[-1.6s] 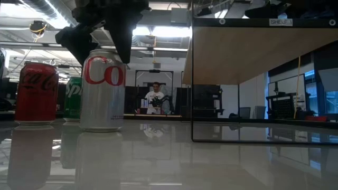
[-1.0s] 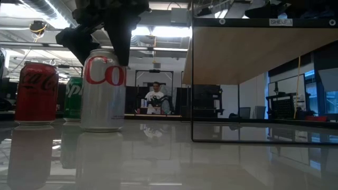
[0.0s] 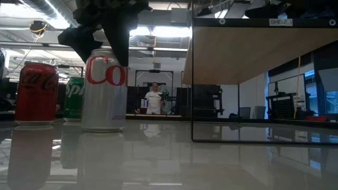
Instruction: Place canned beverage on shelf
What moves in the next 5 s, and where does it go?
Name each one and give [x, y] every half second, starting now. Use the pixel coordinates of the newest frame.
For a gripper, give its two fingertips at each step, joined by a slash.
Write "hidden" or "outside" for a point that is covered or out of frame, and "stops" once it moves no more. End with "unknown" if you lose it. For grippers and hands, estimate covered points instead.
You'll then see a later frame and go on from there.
silver Diet Coke can: [105, 91] [118, 85] [133, 67] [153, 29] [177, 14] [199, 3] [211, 2] [217, 3] [221, 3] stops
robot's left gripper: [99, 76]/[120, 67] [108, 79]/[120, 68] [136, 58]/[145, 41] [148, 16]/outside outside outside outside outside outside stops
robot's right gripper: outside/[247, 15] outside/[247, 15] outside/[247, 15] outside/[247, 15] outside/[247, 14] outside/[247, 2] outside outside outside outside/[211, 5] outside/[207, 11]

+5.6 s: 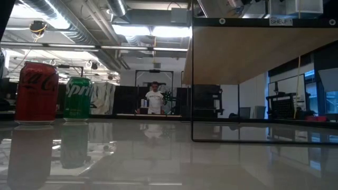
silver Diet Coke can: [218, 3] [218, 3] hidden hidden [257, 5] [249, 8] [240, 12] hidden hidden hidden hidden
robot's left gripper: outside outside outside outside [176, 15]/outside [169, 50]/[172, 28] [179, 46]/[183, 23] [180, 47]/[186, 25] [182, 45]/[188, 23] [182, 45]/[188, 23] [184, 44]/[190, 21]
robot's right gripper: outside/[203, 6] outside/[203, 6] outside/[208, 1] outside outside [242, 6]/[239, 18] [238, 28]/[237, 38] [233, 36]/[232, 46] [230, 45]/[230, 54] stops

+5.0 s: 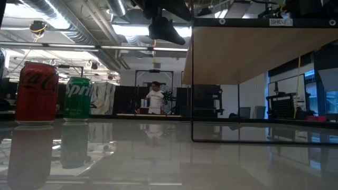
robot's left gripper: [184, 44]/[190, 21] [184, 44]/[190, 21] [184, 44]/[190, 21] [184, 44]/[190, 21] [184, 44]/[190, 21] [184, 43]/[191, 20] [188, 40]/[195, 15] [188, 40]/[195, 16] [188, 40]/[195, 16] [186, 40]/[193, 16] [176, 14]/outside
robot's right gripper: [230, 46]/[230, 56] [230, 46]/[230, 57] [232, 40]/[232, 52] [244, 35]/[242, 48] [254, 28]/[250, 40] [252, 37]/[260, 44] [250, 52]/[263, 53] [246, 61]/[259, 60] [243, 65]/[256, 63] [247, 62]/[260, 59] [248, 45]/[257, 47]

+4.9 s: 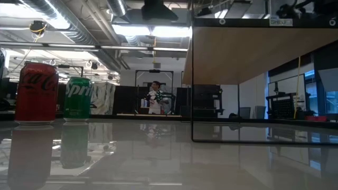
robot's left gripper: [178, 19]/outside [171, 10]/outside [164, 13]/outside [143, 31]/[156, 19] [121, 47]/[134, 40] [106, 56]/[120, 52] [87, 71]/[99, 71] [81, 76]/[93, 78] [81, 76]/[92, 78] [81, 78]/[91, 78] [73, 98]/[83, 100]
robot's right gripper: [248, 49]/[259, 50] [248, 37]/[253, 40] [258, 12]/[260, 18] outside/[253, 11] outside/[255, 4] outside/[258, 4] outside/[257, 8] stops

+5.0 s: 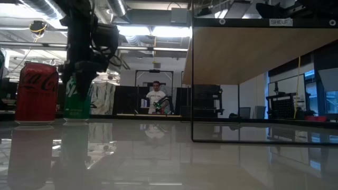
green Sprite can: [78, 99] [78, 99] [80, 99] [93, 83] [114, 49] [132, 20] [157, 10] [177, 8] [197, 5] [214, 3] [215, 3]
robot's left gripper: [73, 98]/[83, 100] [76, 100]/[88, 102] [77, 100]/[86, 101] [89, 94]/[98, 94] [112, 54]/[122, 48] [129, 27]/[140, 13] [151, 18]/outside outside outside [207, 8]/outside [207, 8]/outside
robot's right gripper: outside/[257, 8] outside/[257, 9] outside/[258, 11] outside/[253, 17] outside/[249, 20] outside/[244, 12] outside/[228, 12] outside/[224, 14] outside/[226, 10] outside/[227, 6] outside

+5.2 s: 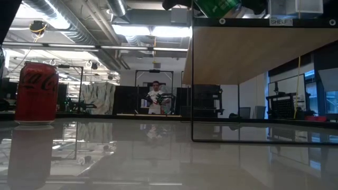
green Sprite can: [216, 3] [222, 2] [227, 1] [230, 0] [233, 0] [235, 0] [236, 0] [241, 0] [249, 1] [252, 3] [240, 7]
robot's left gripper: [206, 9]/outside [210, 2]/outside outside outside outside outside outside outside outside [212, 5]/outside [202, 17]/[223, 5]
robot's right gripper: outside/[233, 2] outside/[224, 12] outside/[212, 12] outside/[214, 9] outside outside outside outside outside outside/[244, 13] [252, 11]/[243, 29]

